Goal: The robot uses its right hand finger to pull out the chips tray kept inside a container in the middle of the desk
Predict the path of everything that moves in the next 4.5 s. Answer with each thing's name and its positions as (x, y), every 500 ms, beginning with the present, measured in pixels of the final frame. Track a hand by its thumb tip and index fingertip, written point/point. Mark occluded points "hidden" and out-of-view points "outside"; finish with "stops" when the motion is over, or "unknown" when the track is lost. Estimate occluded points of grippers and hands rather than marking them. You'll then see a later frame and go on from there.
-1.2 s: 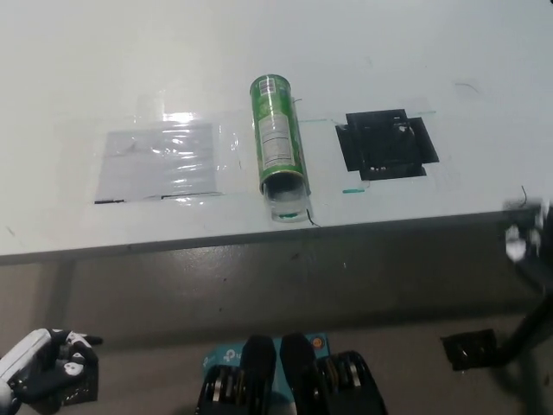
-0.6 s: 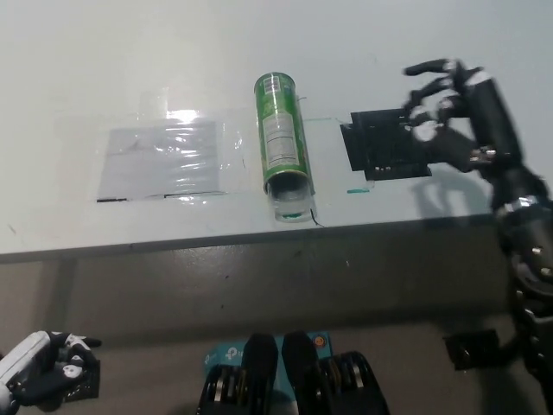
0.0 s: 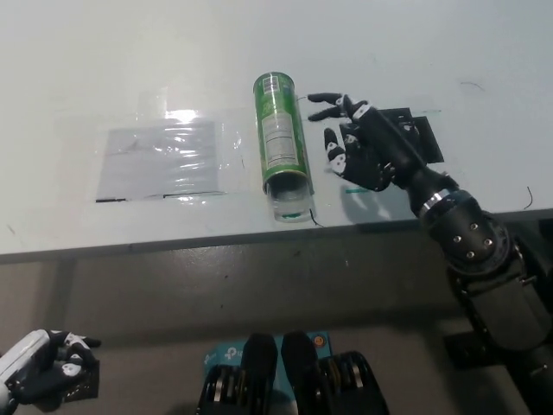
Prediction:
clear plastic chips tray: (284, 169) (284, 169) (284, 169) (284, 173) (282, 184) (285, 203) (289, 218) (293, 233) (303, 234) (307, 234)
left robot hand: (89, 361)/(100, 343) (78, 351)/(95, 336) (72, 344)/(93, 330) (70, 345)/(92, 331) (69, 346)/(91, 333) (69, 345)/(91, 331) (69, 347)/(92, 334) (69, 353)/(92, 340) (71, 359)/(93, 347) (72, 364)/(94, 353)
right robot hand: (328, 129)/(308, 97) (307, 173)/(284, 152) (310, 199)/(289, 180) (303, 217)/(280, 200) (291, 236)/(266, 216) (300, 266)/(275, 243) (306, 281)/(283, 256) (314, 298)/(287, 265) (329, 276)/(302, 235) (350, 267)/(325, 223)

